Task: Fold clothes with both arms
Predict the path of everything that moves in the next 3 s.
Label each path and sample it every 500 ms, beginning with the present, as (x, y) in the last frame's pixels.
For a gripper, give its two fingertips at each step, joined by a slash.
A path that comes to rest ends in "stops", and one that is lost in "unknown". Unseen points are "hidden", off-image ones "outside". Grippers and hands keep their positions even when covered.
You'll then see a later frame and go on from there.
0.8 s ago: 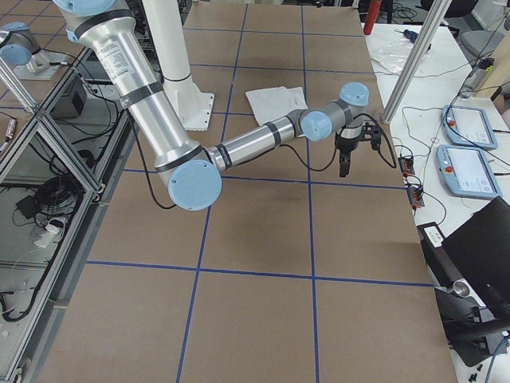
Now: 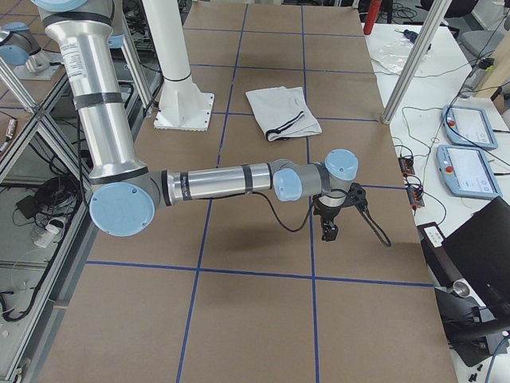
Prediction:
robot's left gripper: outside/(303, 3) outside/(299, 4) outside/(293, 1) stops
robot's right gripper: (315, 215)/(323, 238) (305, 221)/(311, 246) (299, 230)/(301, 257) (289, 245)/(289, 274) (282, 252)/(282, 282) stops

